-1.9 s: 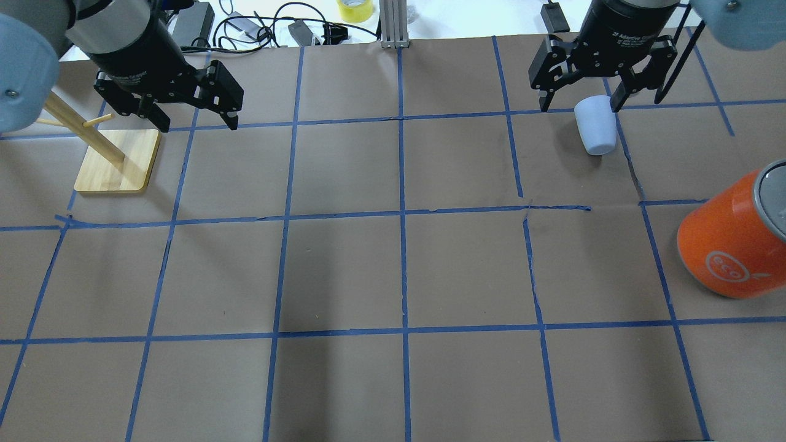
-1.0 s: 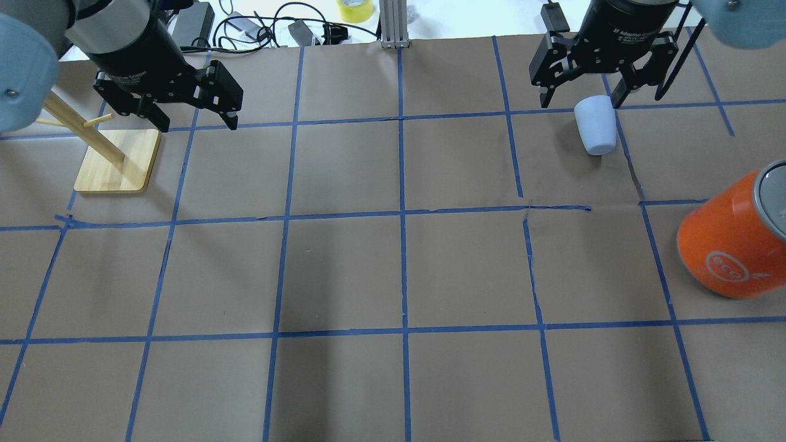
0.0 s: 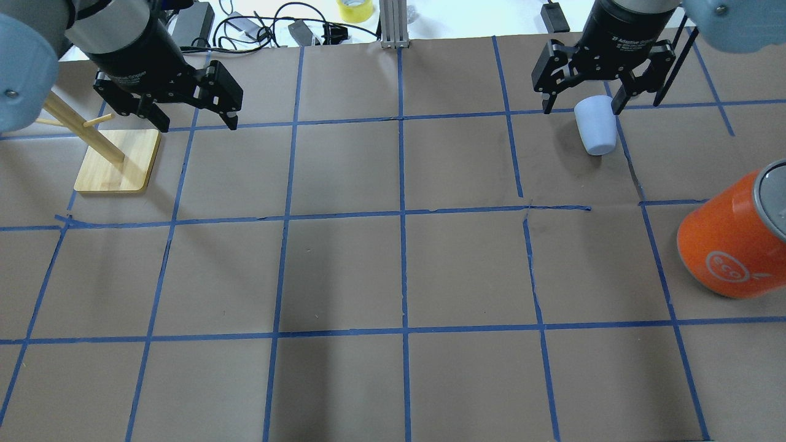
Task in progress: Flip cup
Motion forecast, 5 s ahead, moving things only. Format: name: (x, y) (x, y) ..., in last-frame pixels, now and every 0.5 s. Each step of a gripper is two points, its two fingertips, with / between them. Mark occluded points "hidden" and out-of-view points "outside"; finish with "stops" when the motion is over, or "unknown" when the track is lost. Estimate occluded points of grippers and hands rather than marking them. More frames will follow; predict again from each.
pale blue cup: (596, 125) (596, 125) (596, 125) (596, 125) (596, 125) (596, 125) (594, 126) (587, 121) (546, 101) (483, 106) hidden
robot's right gripper: (551, 110)/(614, 110) (565, 98)/(621, 99) (567, 98)/(615, 101) (573, 101)/(617, 105) (573, 105)/(617, 109) (576, 112)/(618, 115) (573, 119)/(614, 123) (566, 119)/(601, 124) (526, 94)/(563, 95) (447, 109)/(479, 91) (390, 136)/(412, 106)

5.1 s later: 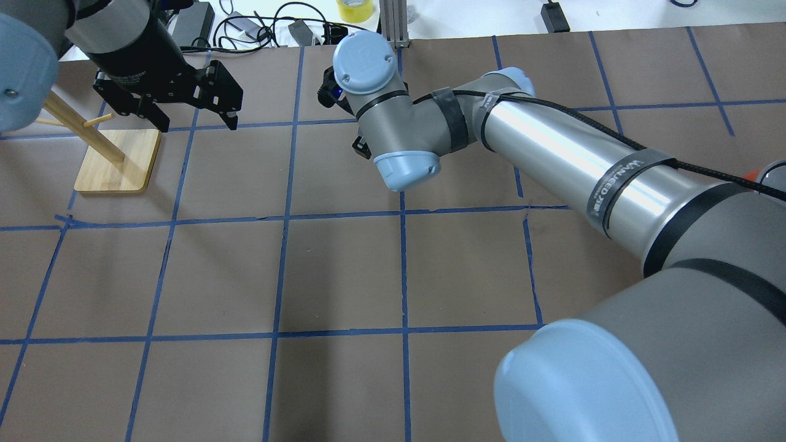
robot's right gripper: (378, 145)/(398, 114) (366, 161)/(370, 125) (347, 183)/(346, 149) (351, 200)/(349, 167) (354, 205)/(351, 167) (362, 191)/(361, 148) (418, 151)/(437, 112) (498, 120)/(542, 98) (530, 112)/(585, 100) (526, 109)/(584, 105) (532, 114)/(593, 114)

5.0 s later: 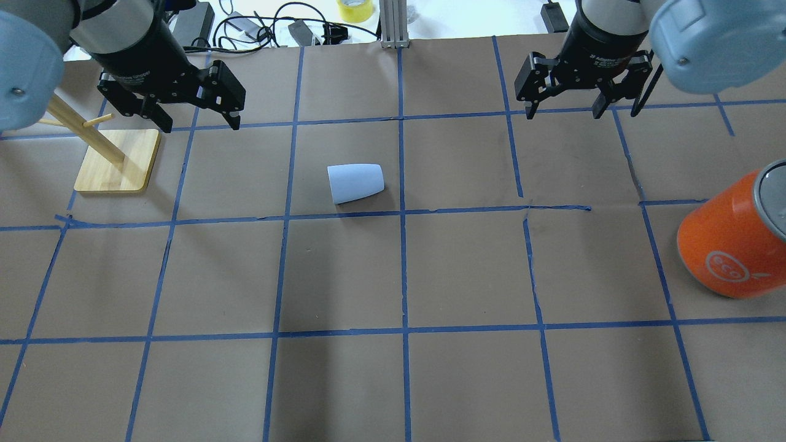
pale blue cup: (356, 183) (356, 183) (356, 183) (356, 183) (356, 183) (357, 182) (356, 178) (350, 166) (310, 148) (247, 132) (227, 140)
robot's left gripper: (174, 128)/(235, 124) (209, 135)/(264, 127) (274, 156)/(318, 145) (297, 169)/(333, 157) (314, 173)/(342, 154) (330, 182)/(354, 161) (350, 175)/(364, 159) (358, 160)/(359, 158) (316, 135)/(318, 134) (247, 123)/(249, 123) (240, 139)/(244, 140)
robot's right gripper: (531, 114)/(593, 113) (541, 126)/(606, 128) (555, 125)/(622, 125) (556, 141)/(622, 141) (566, 153)/(633, 154) (571, 162)/(638, 165) (575, 160)/(643, 166) (575, 159)/(644, 170) (570, 156)/(639, 168) (552, 153)/(618, 163) (581, 141)/(651, 145)

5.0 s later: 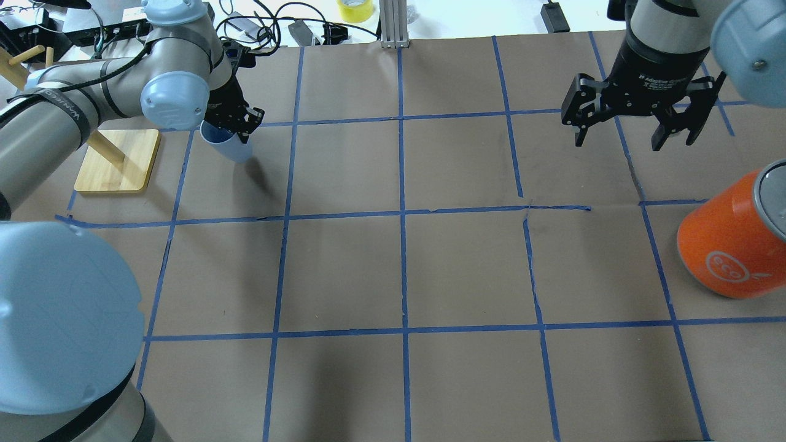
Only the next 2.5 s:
robot's left gripper: (240, 139)/(244, 139) (221, 141)/(247, 146) (211, 104)/(258, 114) (181, 110)/(239, 122) (171, 160)/(234, 165) (179, 141)/(242, 139)
robot's right gripper: (581, 142)/(651, 146) (578, 136)/(648, 140) (569, 131)/(639, 135) stops

